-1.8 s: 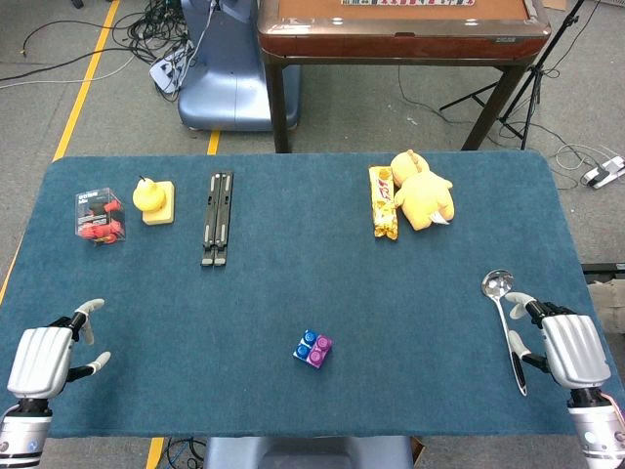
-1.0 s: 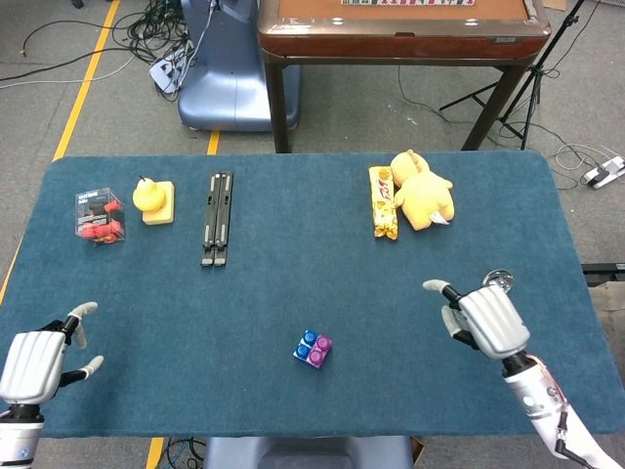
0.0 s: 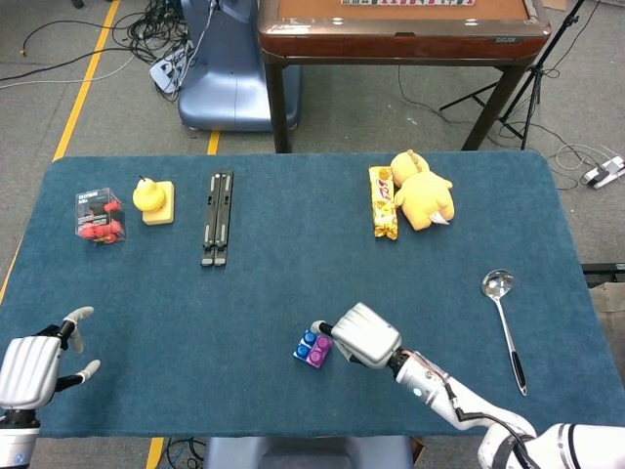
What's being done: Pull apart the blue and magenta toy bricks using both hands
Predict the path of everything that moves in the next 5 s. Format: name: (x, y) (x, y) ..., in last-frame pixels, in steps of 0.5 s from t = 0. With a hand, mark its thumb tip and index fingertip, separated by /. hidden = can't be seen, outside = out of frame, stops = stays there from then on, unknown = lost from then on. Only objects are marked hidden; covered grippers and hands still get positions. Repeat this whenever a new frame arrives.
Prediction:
blue toy brick: (311, 349) (311, 349) (311, 349) (311, 349) (313, 350) (322, 354) (334, 359) stops
magenta toy brick: (319, 351) (319, 351) (319, 351) (319, 351) (325, 354) (338, 362) (349, 367) stops
right robot hand: (337, 343)/(313, 328) (323, 354)/(300, 342) (323, 357)/(301, 346) (325, 359)/(305, 350) (333, 363)/(314, 354) (350, 367)/(332, 357) (370, 366)/(350, 353) (376, 381)/(355, 332) (362, 390)/(341, 317) (345, 389)/(324, 317) (339, 388)/(316, 318)

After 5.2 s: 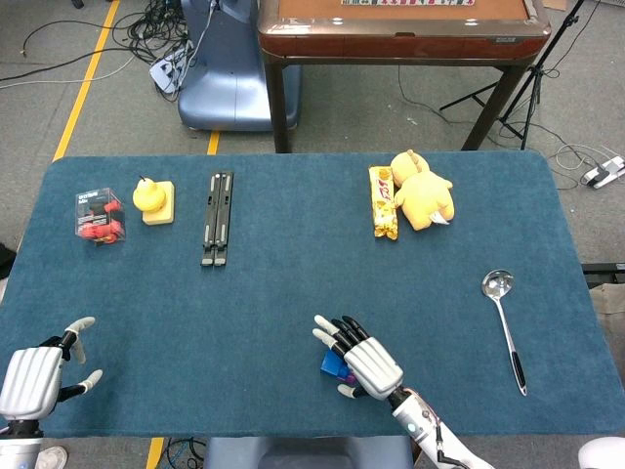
blue toy brick: (338, 361) (338, 360) (338, 357) (339, 353) (339, 353) (339, 353) (339, 353) (339, 353) (339, 353) (340, 353) (341, 345)
magenta toy brick: (353, 368) (353, 367) (355, 362) (355, 349) (355, 349) (355, 349) (355, 349) (355, 349) (355, 350) (356, 352) (358, 342)
left robot hand: (101, 371)/(94, 320) (101, 373)/(94, 321) (103, 373)/(95, 321) (103, 373)/(97, 320) (106, 370)/(99, 318) (106, 371)/(100, 320) (106, 372)/(99, 320) (106, 374)/(98, 321) (106, 374)/(99, 322) (107, 374)/(99, 322) (114, 368)/(108, 315)
right robot hand: (339, 388)/(315, 318) (341, 384)/(318, 315) (346, 378)/(326, 308) (355, 367)/(336, 298) (377, 362)/(357, 303) (369, 367)/(354, 325) (358, 368)/(345, 326) (353, 368)/(340, 328) (349, 370)/(337, 332) (348, 371)/(339, 335) (349, 363)/(341, 327)

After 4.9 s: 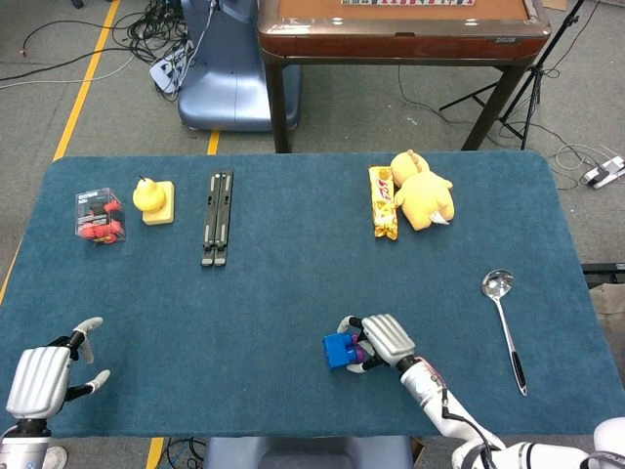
blue toy brick: (340, 349) (345, 328) (340, 312) (325, 300) (312, 292) (302, 292) (302, 288) (300, 282) (296, 280) stops
magenta toy brick: (356, 347) (362, 325) (358, 306) (343, 293) (329, 285) (319, 284) (318, 280) (316, 275) stops
left robot hand: (108, 371)/(102, 320) (137, 352)/(133, 299) (182, 330)/(184, 273) (228, 317)/(235, 255) (257, 315)/(267, 253) (270, 316)/(282, 255) (277, 315)/(289, 253) (286, 318)/(298, 252) (294, 312)/(303, 253) (292, 309)/(299, 259) (295, 306)/(298, 259)
right robot hand: (349, 367)/(340, 331) (353, 346)/(345, 308) (349, 329)/(340, 290) (337, 319)/(324, 278) (327, 311)/(312, 269) (319, 310)/(302, 268) (318, 307)/(302, 264) (315, 302)/(301, 258) (311, 302)/(301, 254) stops

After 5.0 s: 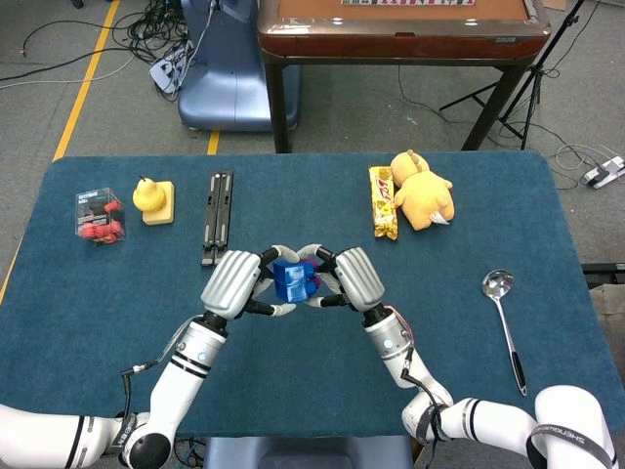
blue toy brick: (294, 280) (293, 279) (280, 278) (279, 295) (279, 310) (280, 321) (284, 333) (276, 365) (269, 357) stops
magenta toy brick: (311, 274) (314, 274) (321, 276) (332, 281) (344, 288) (345, 293) (333, 306) stops
left robot hand: (295, 306)/(298, 259) (293, 303)/(295, 258) (283, 302)/(284, 257) (280, 317)/(284, 274) (279, 330)/(286, 289) (279, 340)/(290, 299) (277, 339)/(289, 290) (255, 331)/(263, 274) (187, 326)/(186, 264) (121, 335)/(111, 271) (92, 348)/(76, 285)
right robot hand: (306, 301)/(298, 255) (306, 298)/(300, 257) (313, 295)/(310, 257) (325, 301)/(319, 264) (338, 307)/(331, 272) (346, 310)/(334, 262) (351, 308)/(338, 249) (374, 308)/(362, 249) (428, 320)/(416, 267) (475, 335)/(471, 282) (503, 350)/(504, 296)

